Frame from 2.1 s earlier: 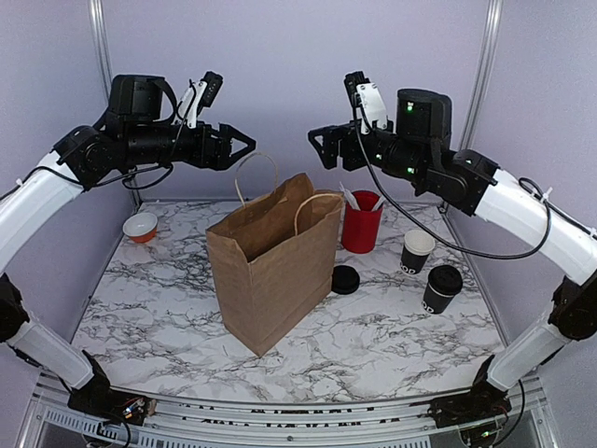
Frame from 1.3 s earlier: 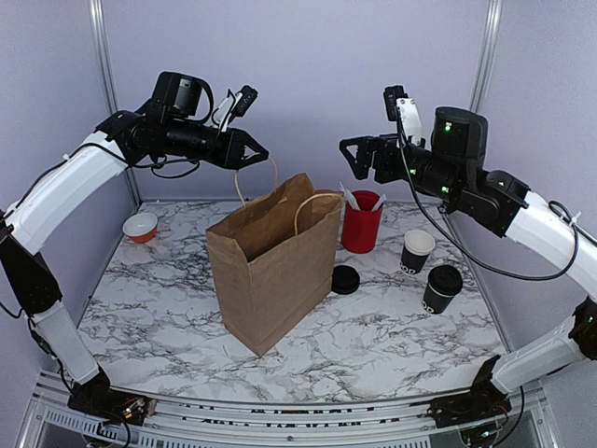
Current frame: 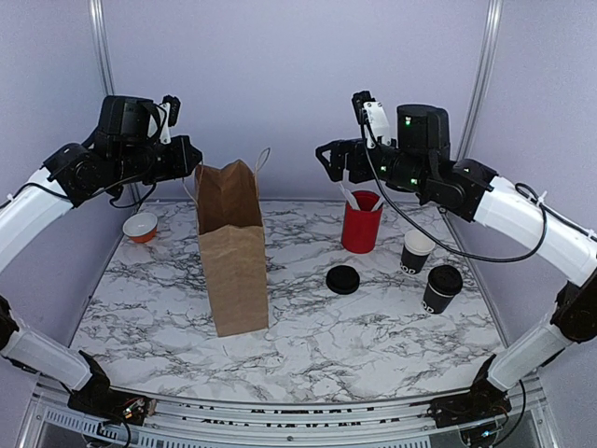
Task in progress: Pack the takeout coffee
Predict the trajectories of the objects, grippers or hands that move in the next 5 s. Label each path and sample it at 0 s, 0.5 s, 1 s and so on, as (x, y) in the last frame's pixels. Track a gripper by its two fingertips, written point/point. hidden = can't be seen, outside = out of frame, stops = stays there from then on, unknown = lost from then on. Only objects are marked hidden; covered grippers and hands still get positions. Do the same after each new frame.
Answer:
robot's left gripper: (197, 157)/(200, 156) (174, 151)/(195, 145) (151, 145)/(188, 132) (134, 146)/(171, 130) (128, 146)/(165, 129) (126, 154)/(163, 138) (123, 184)/(155, 167) (123, 199)/(153, 181) (124, 203)/(154, 184) stops
robot's right gripper: (318, 151)/(355, 147) (318, 163)/(355, 159) (325, 171)/(364, 166) (344, 176)/(384, 174) (390, 201)/(428, 205) (433, 230)/(469, 240) (436, 256)/(472, 265) (434, 265)/(470, 273) (432, 267)/(468, 275) (432, 271)/(465, 277) (433, 276)/(462, 280)

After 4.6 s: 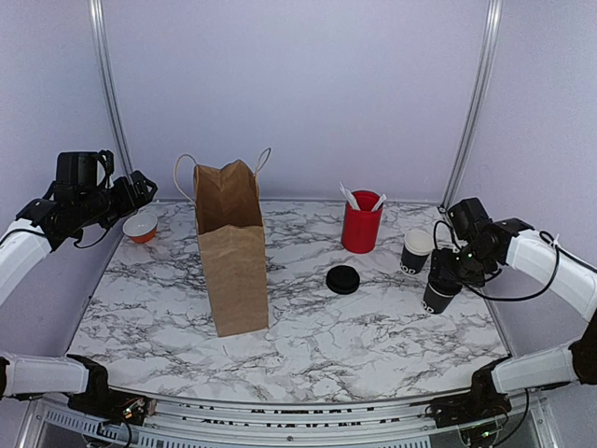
black coffee cup with lid: (441, 289) (441, 289) (441, 289) (418, 252) (394, 214) (370, 176) (354, 153) (344, 148) (336, 148) (327, 140) (302, 128)
robot's left gripper: (125, 206)/(155, 187) (126, 206)/(155, 187) (131, 208)/(160, 189) (135, 211)/(164, 192) (139, 209)/(166, 189) (138, 192)/(160, 171) (165, 157)/(180, 142) (179, 169)/(190, 164) (146, 147)/(164, 136) (181, 170)/(188, 167) (230, 170)/(230, 170)
robot's right gripper: (432, 273)/(463, 278) (434, 275)/(461, 280) (434, 275)/(459, 279) (434, 257)/(459, 261) (410, 213)/(437, 216) (366, 163)/(395, 163) (351, 135)/(380, 135) (346, 130)/(374, 130) (337, 136)/(365, 135) (333, 131)/(361, 129) (313, 111)/(342, 108)

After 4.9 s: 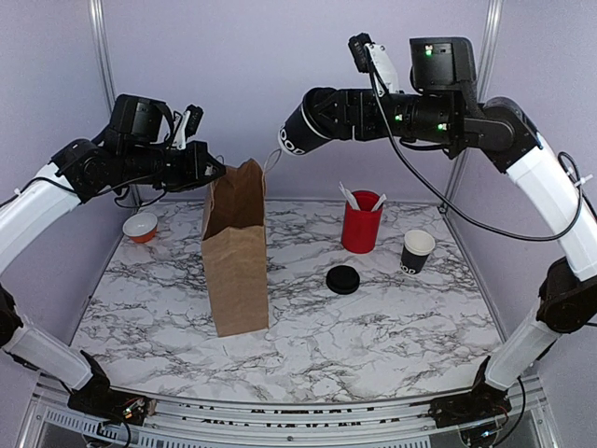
brown paper bag: (236, 248) (243, 253) (251, 257) (259, 259) (266, 265) (269, 264) (267, 266) (266, 265) (266, 265) (265, 264) (271, 265)
black coffee cup with lid: (308, 122) (286, 143) (267, 165) (266, 198) (271, 214) hidden hidden hidden hidden hidden hidden
robot's left gripper: (224, 170)/(224, 170) (243, 157)/(244, 157) (240, 164)/(240, 164) (249, 161)/(249, 161) (258, 161)/(259, 161) (261, 166)/(261, 166) (260, 177)/(260, 177) (228, 189)/(251, 184) (203, 265)/(221, 269) (202, 326)/(210, 327) (223, 332)/(231, 333)
robot's right gripper: (315, 112)/(345, 109) (287, 120)/(316, 116) (267, 156)/(295, 151) (261, 187)/(289, 180) (263, 205)/(289, 199) (264, 247)/(288, 241) (256, 262)/(280, 255) (253, 261)/(277, 254) (253, 260)/(277, 254) (251, 260)/(275, 253) (248, 252)/(272, 244)

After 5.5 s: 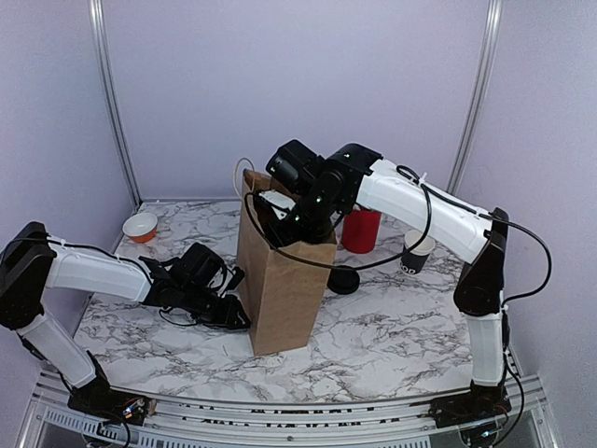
robot's left gripper: (242, 325)/(249, 325) (244, 323)/(251, 324) (245, 322)/(252, 322) (245, 322)/(252, 322) (245, 322)/(252, 322) (245, 322)/(252, 322) (244, 322)/(251, 323) (243, 321)/(250, 321) (241, 318)/(249, 318) (241, 312)/(249, 313) (239, 305)/(247, 306)
robot's right gripper: (261, 262)/(286, 253) (265, 276)/(290, 265) (264, 289)/(288, 277) (263, 299)/(286, 285) (261, 301)/(284, 287) (261, 300)/(284, 286) (263, 298)/(286, 283) (262, 292)/(288, 276) (258, 284)/(289, 265) (257, 275)/(290, 255) (256, 255)/(291, 235)

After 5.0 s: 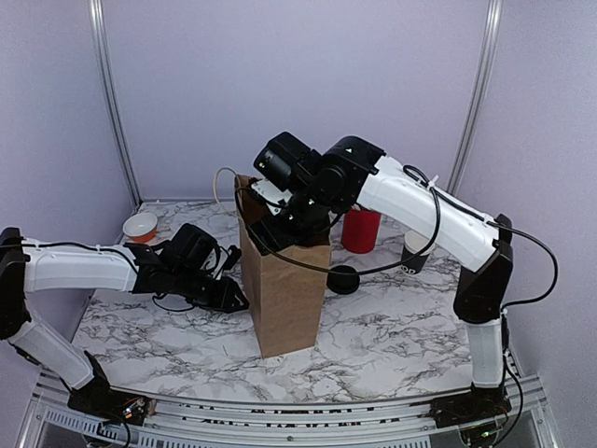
white wrapped straw: hidden (368, 218) (368, 218) (368, 218) (367, 218) (367, 216) (366, 214) (366, 207) (368, 202) (386, 146) (353, 109)
robot's left gripper: (239, 305)/(247, 306) (230, 282)/(239, 282) (209, 245)/(219, 245) (165, 205)/(194, 200) (149, 196)/(185, 186) (141, 191)/(177, 178) (140, 192)/(175, 177) (139, 192)/(174, 177) (139, 192)/(174, 176) (141, 191)/(176, 176) (146, 192)/(181, 177)
robot's right gripper: (256, 255)/(291, 235) (249, 211)/(287, 191) (247, 162)/(287, 145) (332, 122)/(373, 117) (378, 175)/(408, 178) (371, 191)/(391, 196) (374, 201)/(380, 202) (379, 184)/(379, 184) (383, 180)/(383, 180) (399, 133)/(399, 133) (383, 96)/(383, 96)

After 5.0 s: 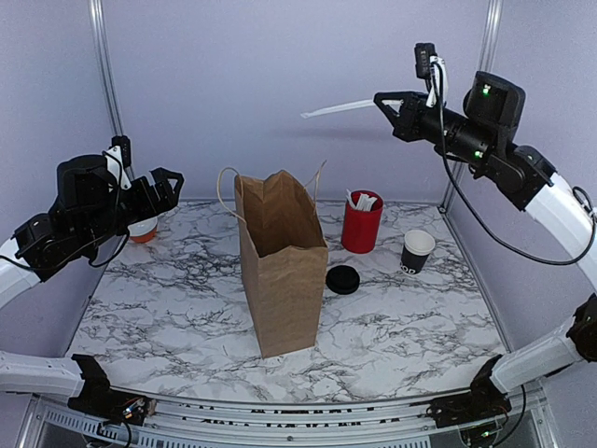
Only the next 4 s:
white wrapped straw: (350, 106) (306, 120) (295, 170) hidden hidden hidden hidden hidden hidden
robot's left gripper: (146, 192)/(181, 177) (147, 192)/(181, 178) (144, 193)/(178, 178) (144, 193)/(178, 178) (145, 193)/(179, 178) (145, 194)/(179, 180) (146, 199)/(180, 184) (150, 205)/(185, 193) (156, 212)/(192, 202)
robot's right gripper: (376, 98)/(376, 98) (331, 109)/(331, 109) (312, 155)/(313, 155) (301, 172)/(307, 166) (294, 177)/(322, 150) (353, 150)/(393, 134) (417, 198)/(453, 200) (439, 238)/(473, 243) (448, 256)/(481, 262)

